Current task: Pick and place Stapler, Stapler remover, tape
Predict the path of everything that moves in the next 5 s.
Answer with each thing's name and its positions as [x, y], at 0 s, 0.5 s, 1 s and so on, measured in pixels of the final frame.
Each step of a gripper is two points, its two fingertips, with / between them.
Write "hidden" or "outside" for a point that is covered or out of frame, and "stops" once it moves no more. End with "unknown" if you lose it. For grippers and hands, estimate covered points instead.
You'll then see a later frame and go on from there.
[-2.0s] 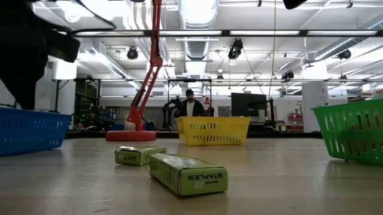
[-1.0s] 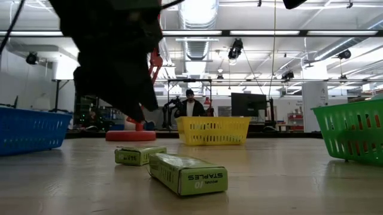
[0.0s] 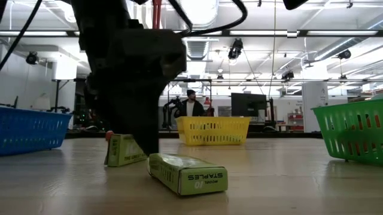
green staples box: [129, 150] [118, 148] [108, 136] [75, 106] [32, 79] [15, 105] hidden hidden hidden hidden hidden
green staples box: [187, 174] [187, 174] [187, 174] [187, 174] [187, 174] [187, 174] [187, 174] [187, 174] [191, 174] [197, 174] [199, 165]
robot's left gripper: [139, 143]/[149, 140] [123, 140]/[130, 138] [126, 136]/[126, 136] [81, 97]/[80, 97] [40, 81]/[41, 81] [15, 111]/[14, 113] [26, 107]/[26, 113] [90, 75]/[89, 75] [179, 41]/[165, 35] [196, 91]/[168, 89] [196, 135]/[160, 144]

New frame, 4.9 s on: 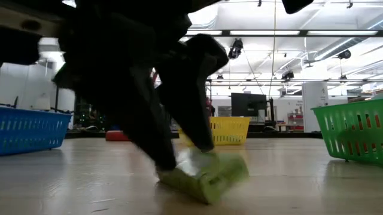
green staples box: [202, 174] [187, 129] [171, 83] [150, 45] [98, 45] hidden hidden hidden hidden hidden hidden
robot's left gripper: [199, 127]/[164, 136] [194, 139]/[168, 144] [176, 123]/[171, 124] [149, 34]/[146, 33] [96, 45]/[93, 43] [27, 89]/[25, 86] [31, 92]/[25, 82] [119, 19]/[119, 18] [114, 2]/[113, 2] [90, 24]/[89, 24] [74, 23]/[74, 23]
robot's right gripper: outside outside outside outside outside outside outside outside outside [309, 12]/[309, 12] [319, 18]/[319, 18]

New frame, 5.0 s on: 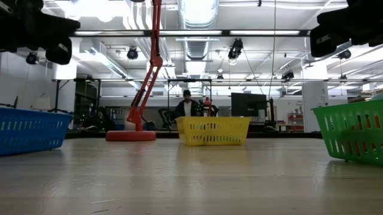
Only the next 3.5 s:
robot's left gripper: [74, 23]/[74, 23] [82, 46]/[82, 45] [82, 49]/[82, 49] stops

